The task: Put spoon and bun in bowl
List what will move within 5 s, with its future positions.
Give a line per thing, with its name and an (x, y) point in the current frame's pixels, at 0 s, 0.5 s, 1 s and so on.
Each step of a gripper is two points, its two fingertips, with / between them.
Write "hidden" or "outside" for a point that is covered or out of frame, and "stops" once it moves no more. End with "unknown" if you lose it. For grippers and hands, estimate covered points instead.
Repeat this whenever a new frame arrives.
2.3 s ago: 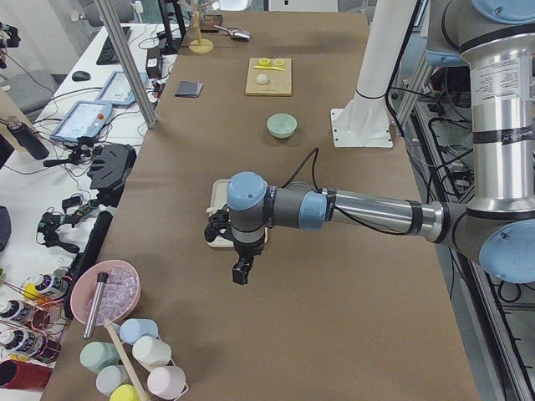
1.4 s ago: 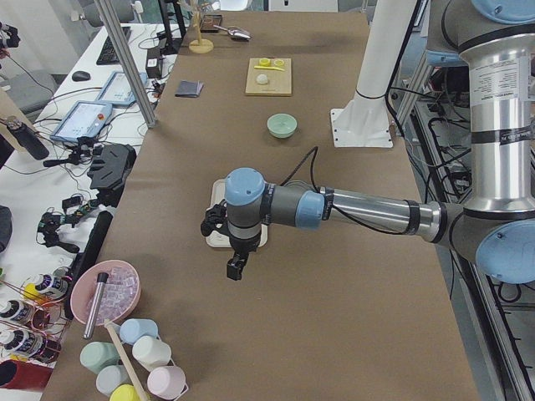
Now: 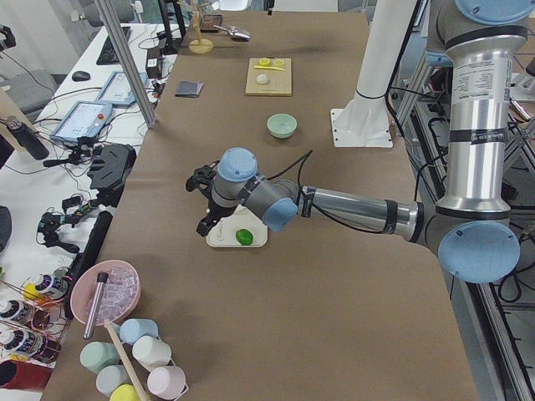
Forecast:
white spoon: hidden hidden (227, 209) (227, 206) (227, 203) (227, 193) (227, 177) (237, 162) (252, 145) (266, 129) hidden
robot's left gripper: (205, 233)/(224, 214) (213, 219)/(224, 198) (217, 211)/(224, 193) (219, 216)/(224, 201) (219, 214)/(224, 203) (222, 205)/(223, 201) (221, 187)/(222, 184) (237, 153)/(238, 149) (257, 127)/(257, 123) (266, 120)/(266, 117) (268, 122)/(268, 106)
robot's right gripper: (268, 15)/(266, 10) (263, 33)/(264, 27) (260, 45)/(263, 38) stops

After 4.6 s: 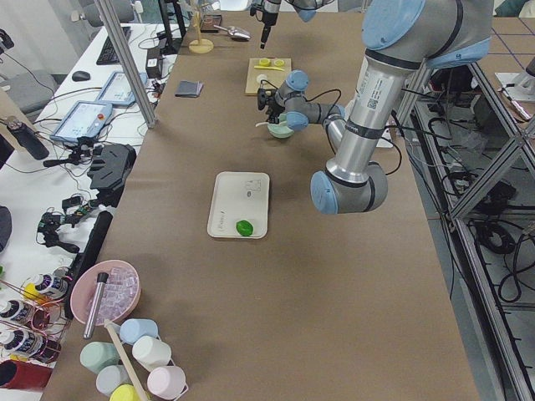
white bun: (262, 79) hidden hidden (262, 79) (261, 80) (259, 81) (261, 85) (271, 95) (280, 106) (287, 116) (287, 121)
robot's left gripper: (267, 121)/(267, 116) (267, 121)/(268, 104) (234, 147)/(242, 130) (217, 173)/(229, 155) (217, 174)/(230, 157) (217, 175)/(230, 158) (217, 175)/(230, 158) (217, 174)/(230, 157) (217, 177)/(229, 160) stops
robot's right gripper: (261, 49)/(263, 42) (260, 49)/(263, 42) (259, 59)/(261, 50) (261, 75)/(263, 66) (262, 80)/(263, 74) (261, 80)/(261, 77) (260, 85)/(260, 84) (274, 99)/(274, 98) (284, 108)/(285, 107) (287, 112)/(287, 110) (276, 106)/(279, 98)

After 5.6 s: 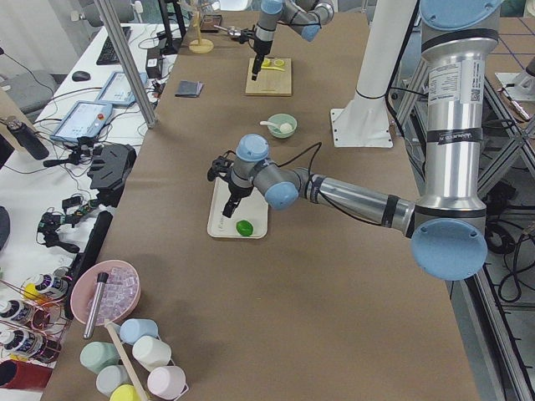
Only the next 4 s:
robot's left gripper: (228, 215)/(240, 196) (234, 251)/(248, 230) (235, 275)/(250, 249) stops
robot's right gripper: (253, 80)/(257, 72) (245, 58)/(246, 49) (250, 29)/(248, 21) (269, 6)/outside (276, 4)/outside (278, 5)/outside (281, 6)/outside (283, 7)/(285, 0) (285, 9)/(286, 1)

